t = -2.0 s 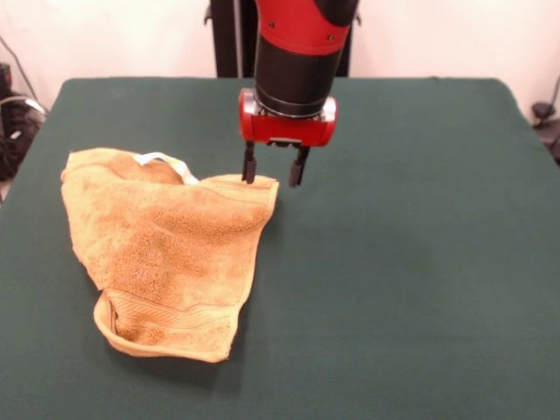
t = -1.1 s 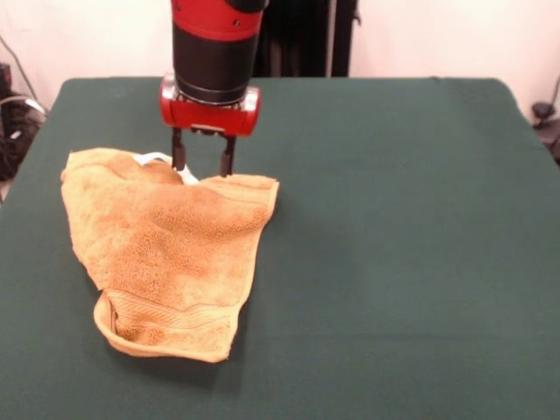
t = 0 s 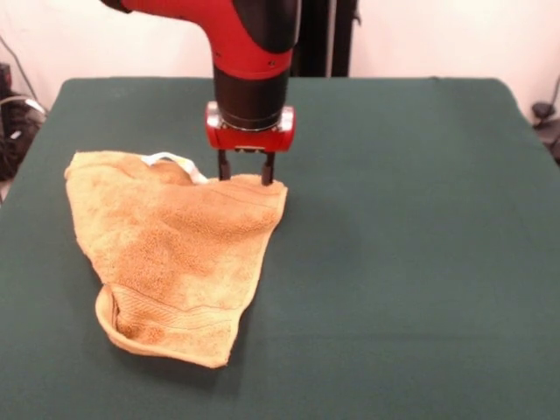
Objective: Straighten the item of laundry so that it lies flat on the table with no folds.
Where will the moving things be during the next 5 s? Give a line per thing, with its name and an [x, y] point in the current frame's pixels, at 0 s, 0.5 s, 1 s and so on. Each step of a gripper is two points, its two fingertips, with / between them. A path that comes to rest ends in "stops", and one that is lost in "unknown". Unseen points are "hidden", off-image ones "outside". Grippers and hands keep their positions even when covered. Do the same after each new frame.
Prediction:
orange towel: [170, 251] [173, 252] [173, 252] [177, 253] [179, 254] [179, 254] [179, 254] [180, 254] [182, 255] stops
gripper: [265, 182]/[234, 181] [274, 189]/[243, 189] [274, 193]/[243, 192] [272, 194]/[256, 194] [266, 195]/[266, 195] [266, 195]/[266, 195] [266, 195]/[266, 195] [268, 195]/[268, 195] [272, 197]/[272, 197] [276, 199]/[276, 199] [276, 200]/[276, 200]

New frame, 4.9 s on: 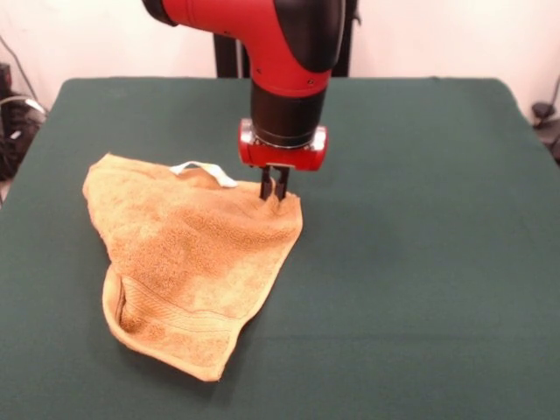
orange towel: [185, 255] [185, 255] [198, 260] [214, 263] [217, 264] [221, 265] [229, 267] [232, 267] [247, 268] [303, 272] [326, 274]
gripper: [276, 200]/[276, 200] [278, 200]/[278, 200] [297, 208]/[297, 208] [323, 218]/[323, 218] [327, 220]/[327, 220] [331, 222]/[331, 222] [344, 226]/[344, 226] [346, 228]/[346, 228] [356, 230]/[356, 230] [411, 231]/[411, 231] [449, 233]/[449, 233]

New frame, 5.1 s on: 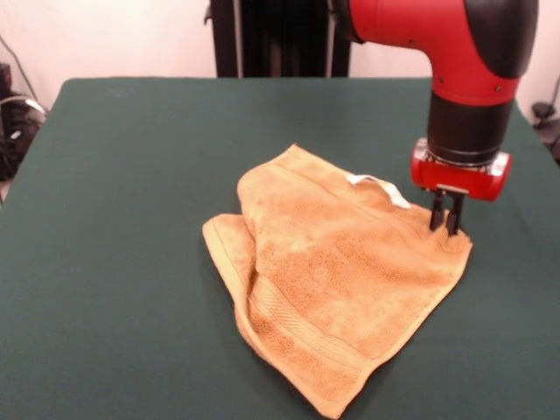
orange towel: [329, 274] [330, 274] [338, 274] [361, 276] [370, 276] [375, 276] [380, 276] [384, 276] stops
gripper: [449, 234]/[449, 234] [450, 235]/[450, 235] [465, 238]/[465, 238] [498, 243]/[498, 243] [515, 249]/[515, 249] [519, 250]/[519, 250] [530, 251]/[530, 251] [535, 252]/[535, 252] [536, 252]/[536, 252] [538, 254]/[534, 251] [558, 260]/[527, 243]

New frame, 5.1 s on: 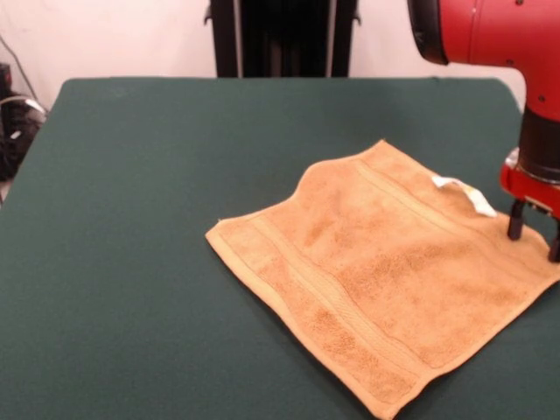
gripper: [558, 260]/[527, 243] [545, 256]/[514, 239] [455, 236]/[428, 218] [375, 215]/[352, 199] [372, 218]/[346, 204] [372, 219]/[345, 206] [372, 219]/[345, 208] [372, 218]/[345, 206] [369, 207]/[342, 195] [359, 187]/[333, 174] [344, 175]/[317, 163]

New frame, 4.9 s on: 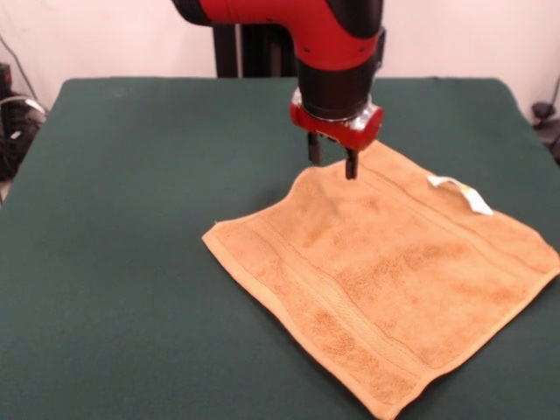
orange towel: [384, 276] [384, 276] [373, 270] stops
gripper: [343, 175]/[317, 163] [299, 191]/[273, 180] [283, 201]/[257, 190] [283, 201]/[256, 193] [291, 184]/[264, 175] [299, 147]/[271, 138] [283, 164]/[252, 155] [250, 202]/[218, 192] [225, 240]/[195, 229] [220, 257]/[191, 245] [219, 259]/[188, 249]

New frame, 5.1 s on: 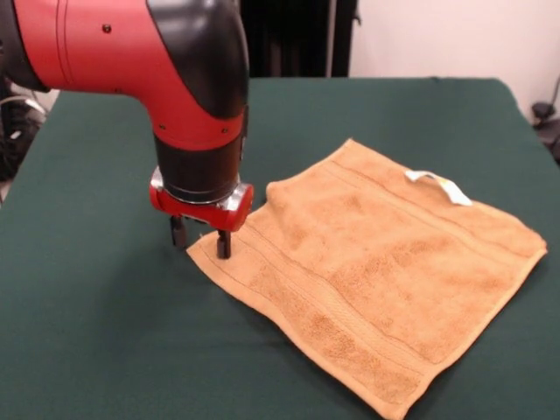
orange towel: [371, 271] [371, 272] [370, 272] [369, 272] [367, 273] [367, 273] [364, 274] [337, 281] [267, 300] [243, 305] [239, 303]
gripper: [219, 259]/[188, 248] [218, 261]/[185, 253] [217, 263]/[183, 260] [215, 263]/[181, 266] [212, 265]/[177, 269] [211, 266]/[176, 270] [209, 268]/[174, 272] [184, 291]/[147, 299] [90, 364]/[44, 374] [77, 360]/[31, 368] [110, 268]/[72, 277]

